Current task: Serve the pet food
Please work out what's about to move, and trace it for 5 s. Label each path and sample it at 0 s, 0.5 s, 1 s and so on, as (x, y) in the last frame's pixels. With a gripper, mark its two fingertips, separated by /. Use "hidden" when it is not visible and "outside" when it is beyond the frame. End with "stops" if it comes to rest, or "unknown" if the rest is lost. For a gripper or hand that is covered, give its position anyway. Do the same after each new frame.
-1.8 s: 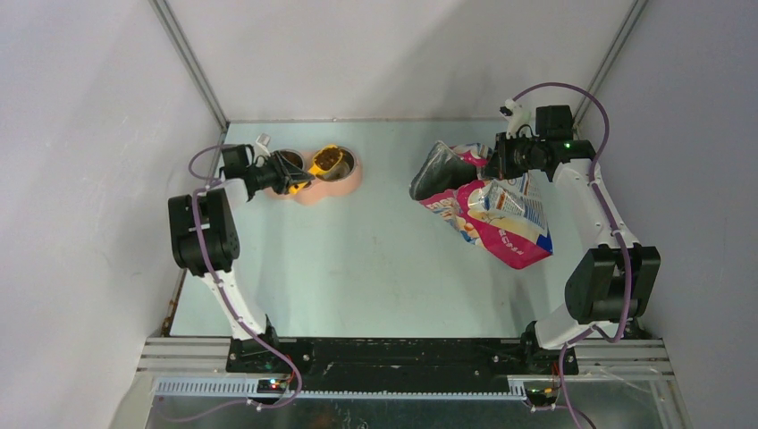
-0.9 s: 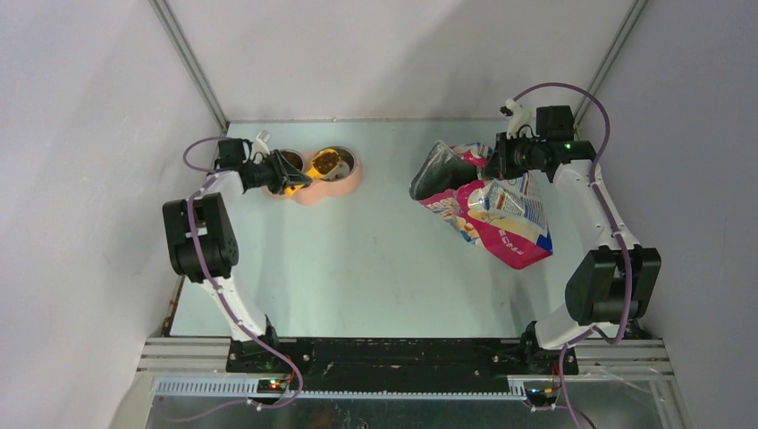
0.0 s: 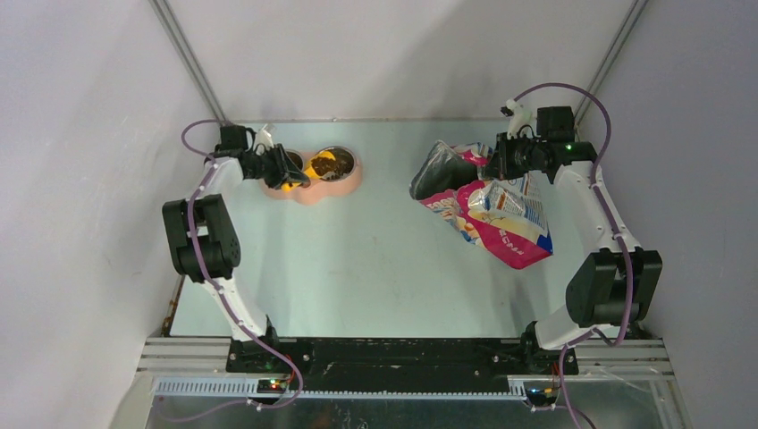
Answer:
yellow plastic scoop: (311, 168) (311, 165) (311, 164) (311, 162) (311, 160) (313, 155) (323, 151) (340, 185) (342, 205) (336, 208) (332, 211)
robot's left gripper: (305, 182)/(309, 180) (304, 176)/(308, 174) (306, 177)/(310, 176) (306, 170)/(311, 169) (306, 170)/(312, 170) (304, 163)/(310, 164) (312, 163)/(318, 164) (330, 202)/(334, 202) (329, 220)/(332, 219) (325, 224)/(329, 224) (311, 227)/(321, 226)

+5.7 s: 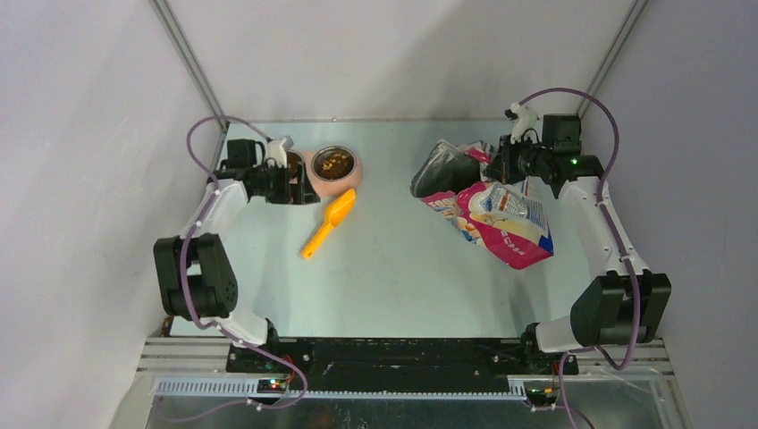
robot's left gripper: (296, 199)/(319, 200) (314, 169)/(337, 182) (352, 146)/(370, 171) (414, 159)/(417, 194) (444, 182)/(437, 214) (450, 198)/(450, 198) (448, 185)/(448, 185) (441, 172)/(441, 172) (434, 168)/(434, 168) (425, 168)/(425, 168) (421, 169)/(421, 169)
robot's right gripper: (484, 172)/(484, 172) (476, 168)/(476, 168) (482, 165)/(482, 165) (503, 157)/(503, 157) (503, 159)/(503, 159) (504, 158)/(504, 158) (505, 157)/(524, 143) (509, 193)/(529, 172) (511, 207)/(528, 183) (528, 206)/(547, 180) (521, 214)/(532, 198)

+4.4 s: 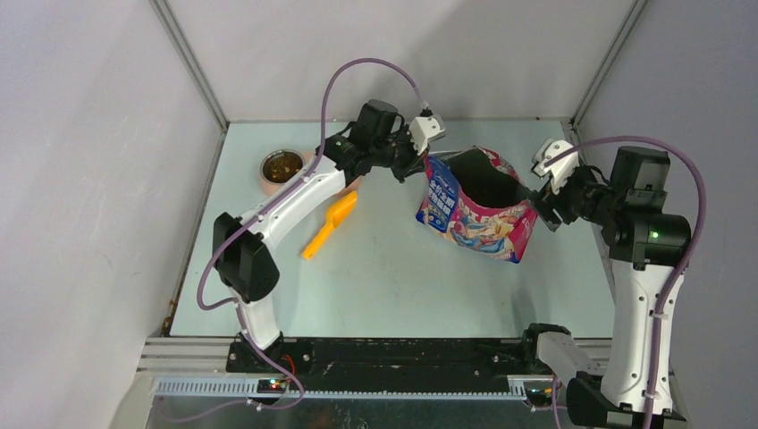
colorful cat food bag: (476, 204) (475, 205) (474, 211) (475, 208) (475, 205) (475, 204) (475, 203) (475, 203) (473, 206) (463, 207) (455, 206)
robot's left gripper: (426, 168)/(426, 168) (422, 168)/(422, 168) (411, 171)/(411, 171) (406, 156)/(410, 172) (427, 165)/(425, 191) (425, 170)/(423, 192) (424, 147)/(423, 174) (428, 160)/(427, 174) (418, 174)/(418, 174) (389, 184)/(389, 184) (377, 171)/(383, 189)
robot's right gripper: (528, 203)/(548, 178) (520, 219)/(533, 199) (531, 204)/(531, 204) (535, 190)/(535, 190) (533, 190)/(533, 190) (532, 190)/(532, 190) (531, 191)/(531, 191) (530, 190)/(530, 190) (536, 189)/(536, 189) (511, 179)/(511, 179) (503, 177)/(521, 158)

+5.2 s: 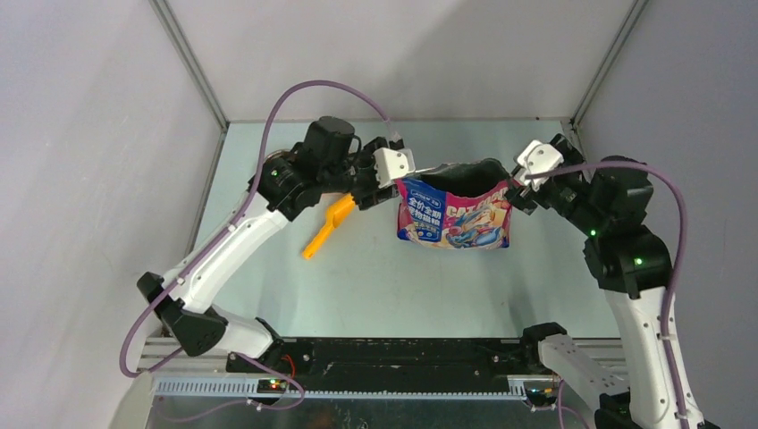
robot's left gripper: (388, 169)/(394, 194) (408, 186)/(410, 203) (410, 189)/(410, 189) (401, 197)/(401, 197) (398, 197)/(398, 197) (396, 192)/(396, 192) (392, 188)/(392, 189) (387, 177)/(391, 195) (329, 160)/(348, 195) (289, 193)/(313, 221) (292, 201)/(314, 229)
robot's right gripper: (505, 177)/(532, 145) (439, 201)/(451, 163) (439, 203)/(450, 166) (446, 200)/(455, 163) (446, 205)/(451, 175) (450, 188)/(450, 186) (443, 193)/(446, 178) (429, 187)/(429, 187) (418, 194)/(422, 180) (408, 192)/(410, 185) (393, 193)/(396, 181)

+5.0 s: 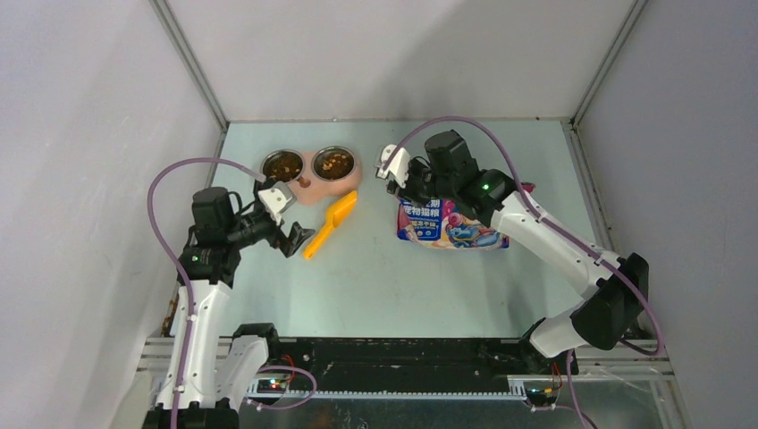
robot's left gripper: (292, 201)/(314, 229) (294, 200)/(316, 228) (334, 164)/(350, 199) (410, 165)/(415, 197) (418, 182)/(421, 195) (416, 183)/(416, 183) stops
robot's right gripper: (393, 193)/(395, 184) (399, 194)/(404, 178) (418, 182)/(418, 182) (435, 182)/(436, 178) (434, 183)/(434, 183) (431, 190)/(437, 178) (429, 179)/(431, 175) (446, 182)/(451, 174) (456, 182)/(456, 182) (466, 181)/(466, 181) (474, 181)/(474, 180)

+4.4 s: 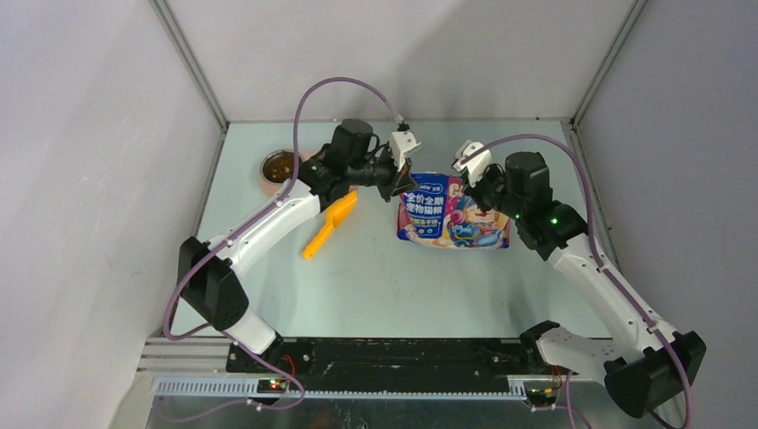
robot's right gripper: (465, 181)/(466, 181) (473, 181)/(477, 177) (478, 182)/(491, 170) (484, 181)/(488, 177) (502, 178)/(502, 178) (513, 179)/(528, 169) (527, 176)/(533, 172) (486, 189)/(511, 159) (465, 183)/(477, 164) (484, 173)/(484, 173) (471, 184)/(483, 166)

